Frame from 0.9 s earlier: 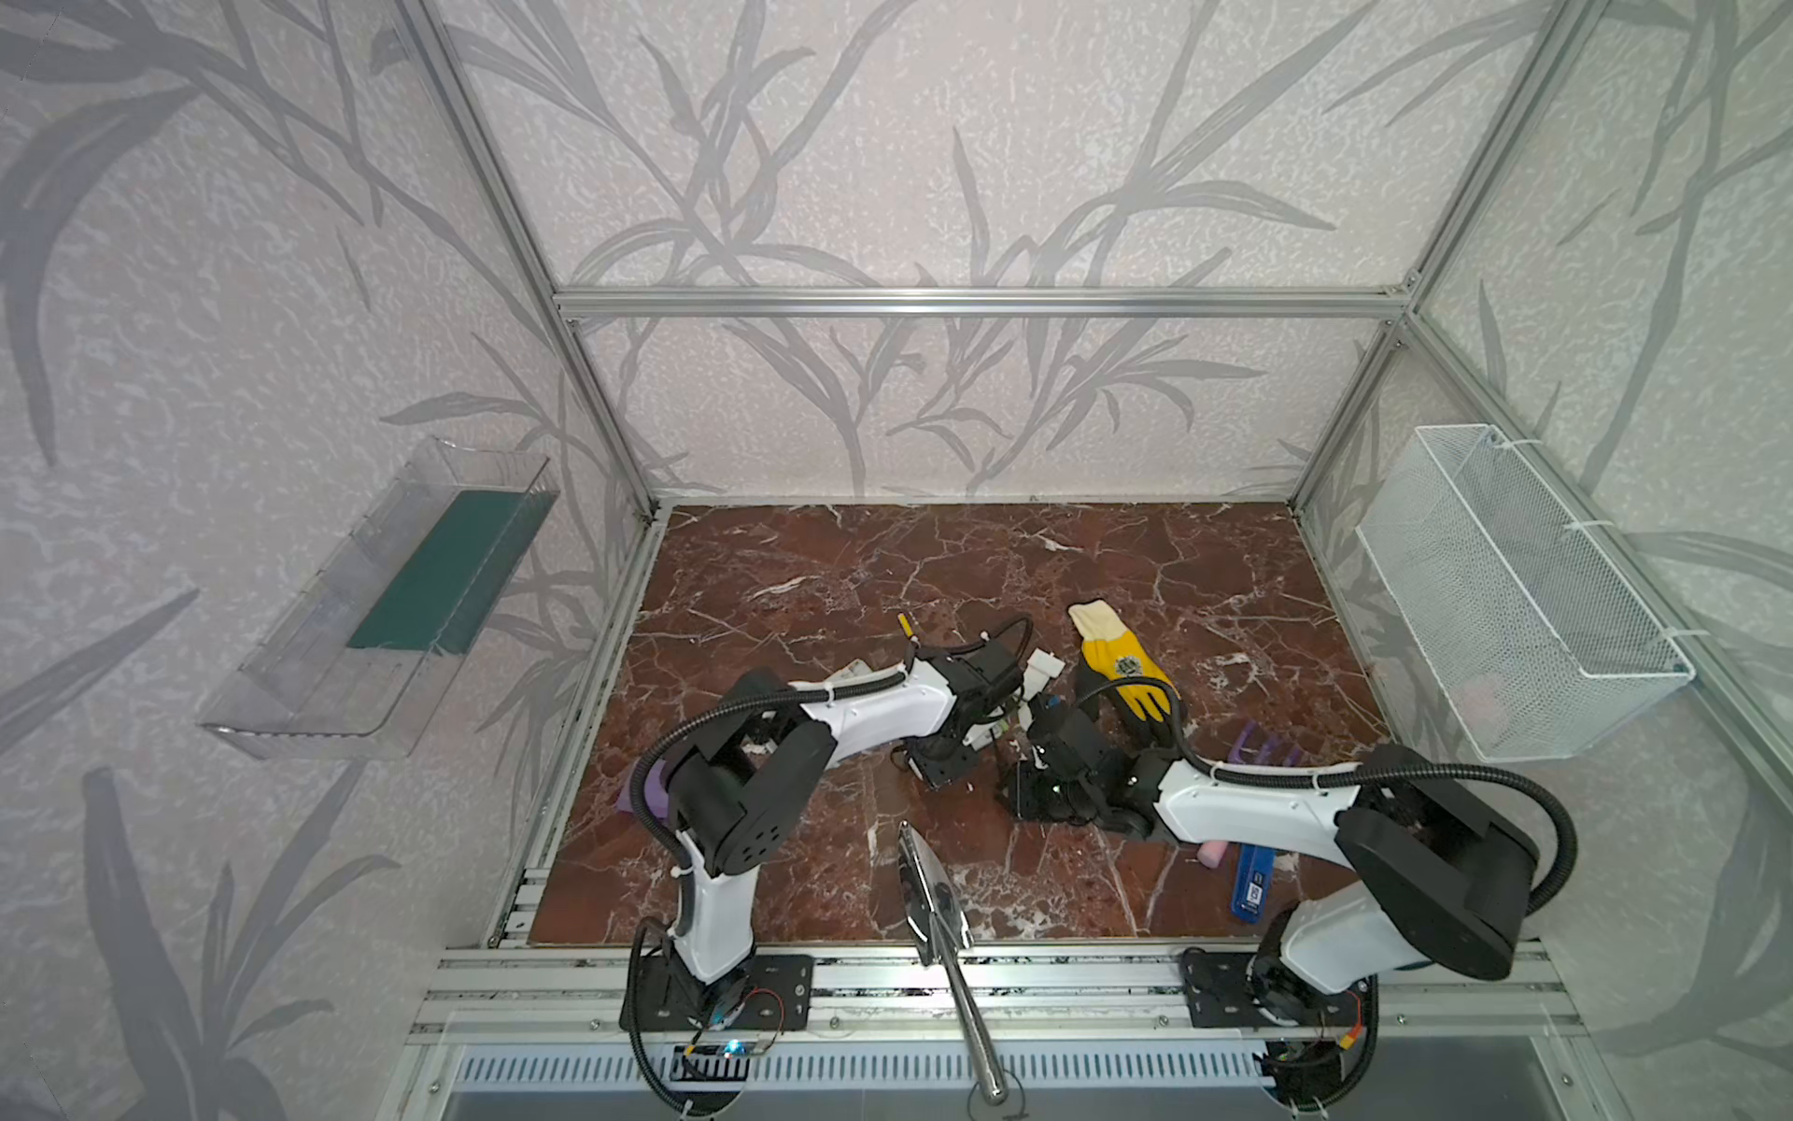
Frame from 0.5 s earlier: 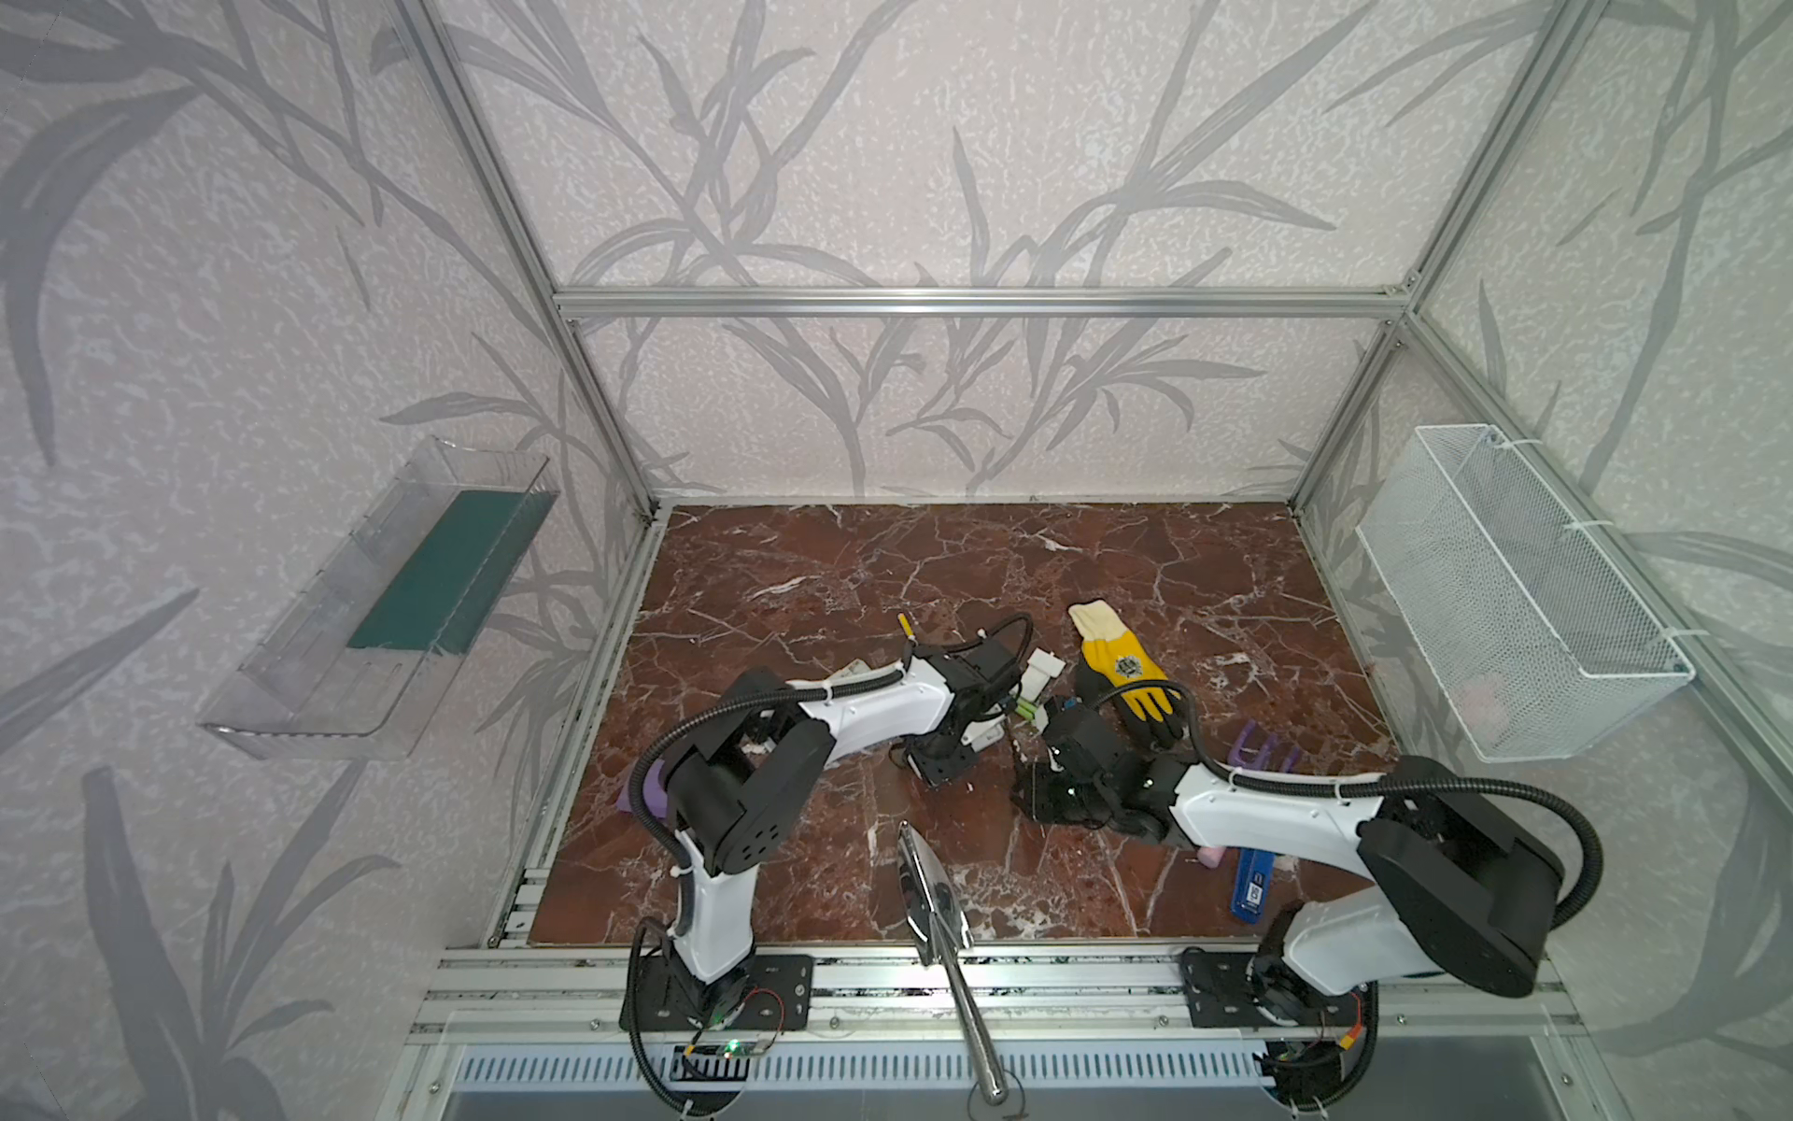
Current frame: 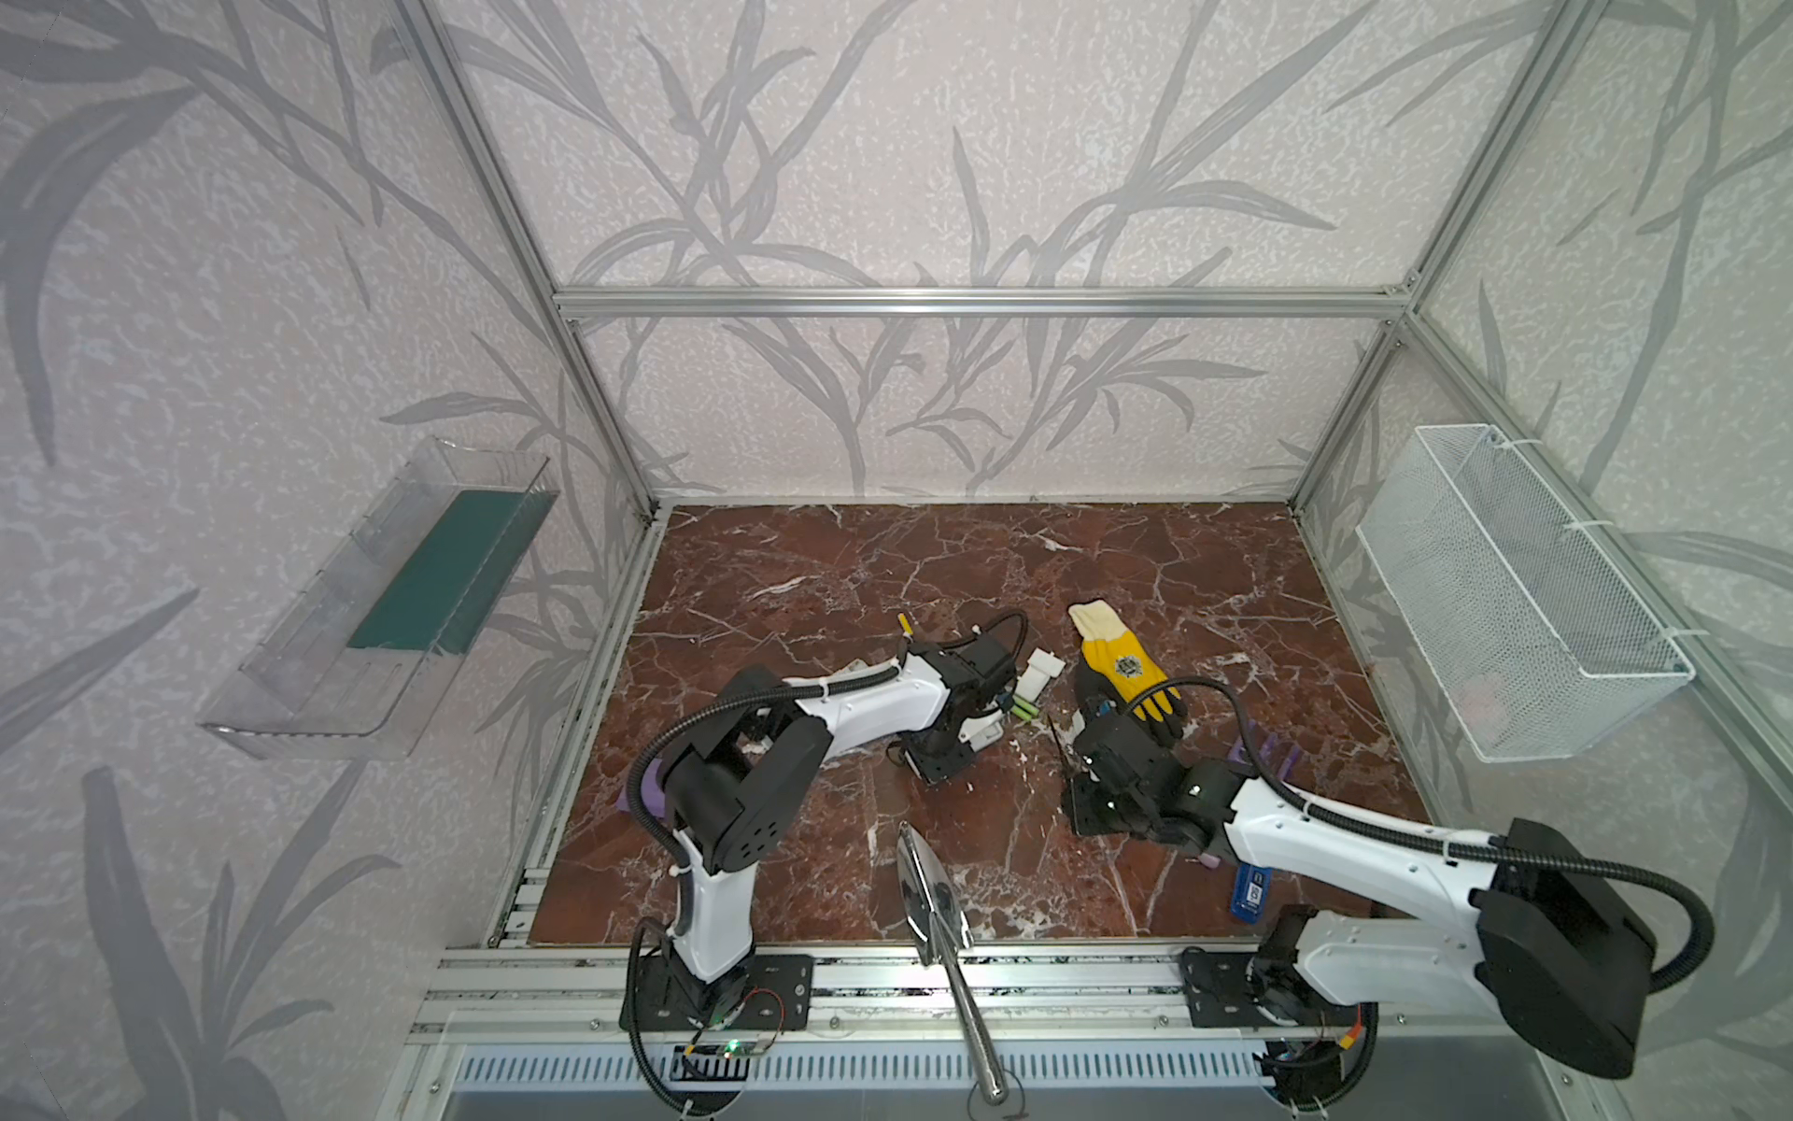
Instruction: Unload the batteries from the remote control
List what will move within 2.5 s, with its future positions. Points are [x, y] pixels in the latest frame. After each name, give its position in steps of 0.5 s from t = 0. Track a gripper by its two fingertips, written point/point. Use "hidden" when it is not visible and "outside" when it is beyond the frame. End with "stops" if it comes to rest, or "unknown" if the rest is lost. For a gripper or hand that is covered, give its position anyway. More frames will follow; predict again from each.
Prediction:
robot's left gripper: [920, 746]/[939, 777] [918, 743]/[940, 780] [911, 729]/[949, 787] [886, 671]/[936, 723] [757, 666]/[827, 688] [724, 684]/[794, 691]
robot's right gripper: [1065, 799]/[1080, 798] [1087, 815]/[1103, 813] [1075, 812]/[1115, 807] [1085, 753]/[1155, 742] [1178, 706]/[1253, 702] [1168, 692]/[1237, 685]

